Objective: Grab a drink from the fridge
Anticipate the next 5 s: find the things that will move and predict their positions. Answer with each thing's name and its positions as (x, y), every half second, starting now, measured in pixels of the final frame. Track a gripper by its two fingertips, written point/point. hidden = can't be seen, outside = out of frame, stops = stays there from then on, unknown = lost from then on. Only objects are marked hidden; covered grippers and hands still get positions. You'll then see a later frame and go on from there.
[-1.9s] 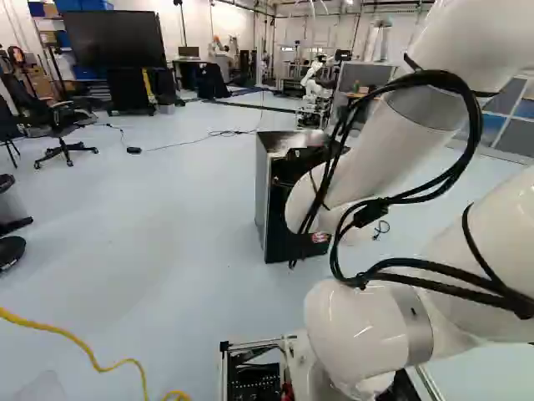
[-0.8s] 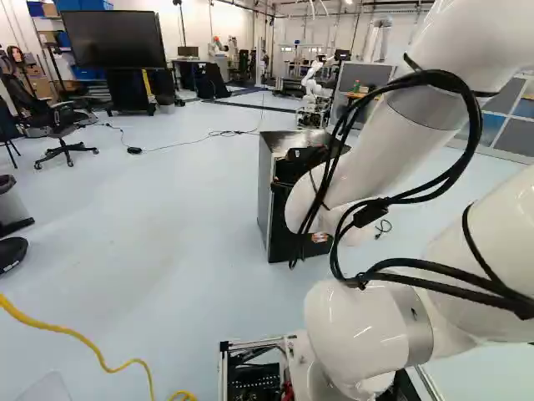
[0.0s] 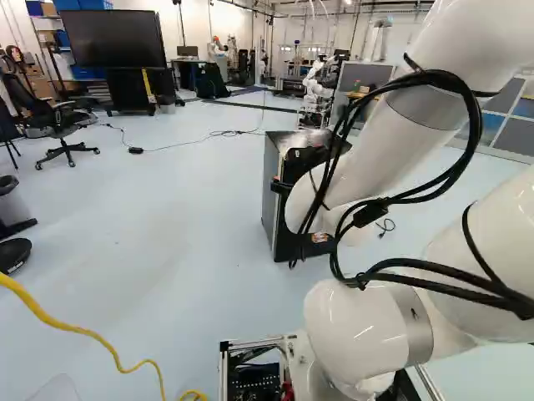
robot's right gripper: (276, 180)/(312, 179) (276, 180)/(312, 179) (276, 180)/(312, 179) (275, 178)/(310, 177) (268, 173)/(303, 172) (261, 168)/(294, 168) (255, 164)/(288, 166) (251, 165)/(284, 168) (250, 165)/(281, 171) (255, 165)/(285, 172) (265, 165)/(293, 175)

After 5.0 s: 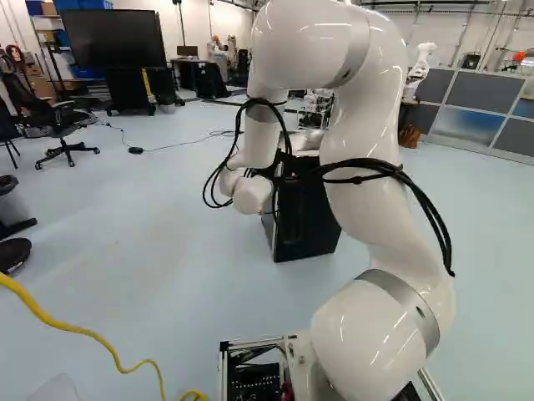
robot's right gripper: (265, 165)/(293, 175) (271, 163)/(298, 175) (272, 160)/(297, 173) (276, 159)/(301, 172) (279, 160)/(303, 174) (279, 162)/(303, 174) (279, 163)/(304, 173) (278, 163)/(304, 173) (279, 162)/(304, 172) (282, 162)/(307, 173) (286, 165)/(312, 175)

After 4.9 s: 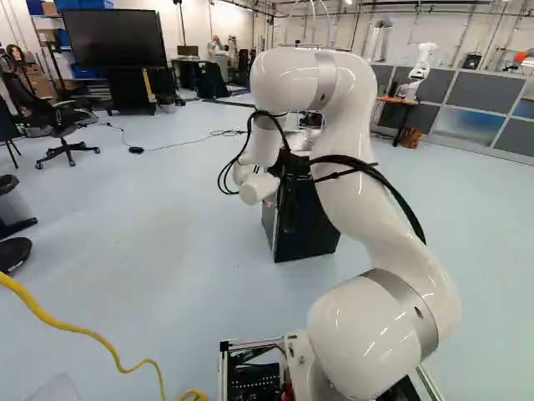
black mini fridge door: (314, 206) (318, 213) (322, 220) (322, 220) (322, 220) (322, 220) (324, 221) (330, 224) (340, 226) (351, 228) (362, 229)
robot's right gripper: (285, 164)/(311, 174) (287, 170)/(314, 179) (288, 176)/(318, 185) (296, 183)/(327, 191) (297, 181)/(329, 189) (300, 177)/(331, 186) (310, 176)/(341, 187) (326, 180)/(358, 192) (349, 187)/(381, 203) (374, 196)/(406, 217) (397, 203)/(428, 228)

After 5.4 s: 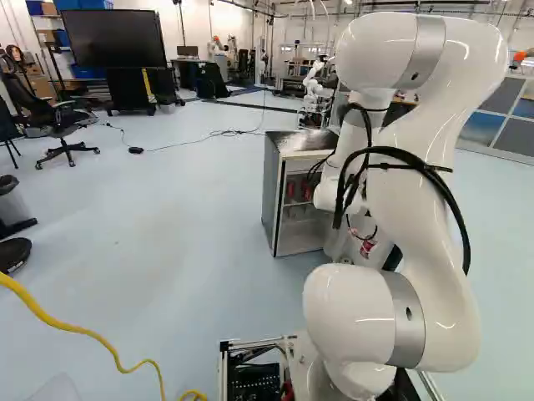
black mini fridge door: (370, 229) (379, 227) (385, 225) stops
robot's right gripper: (412, 203)/(440, 230) (426, 202)/(450, 230) (438, 200)/(459, 229) (430, 200)/(456, 227) (405, 192)/(439, 213) (375, 185)/(413, 201) (351, 179)/(388, 189) (330, 178)/(364, 183) (310, 182)/(341, 182) (299, 186)/(328, 185) (294, 190)/(322, 188)

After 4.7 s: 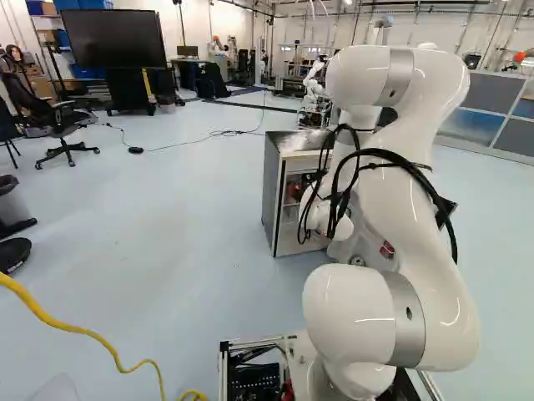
robot's right gripper: (297, 188)/(325, 186) (294, 192)/(322, 190) (295, 195)/(321, 193) (296, 197)/(321, 196) (296, 199)/(320, 197) (296, 196)/(319, 194) (294, 191)/(317, 189) stops

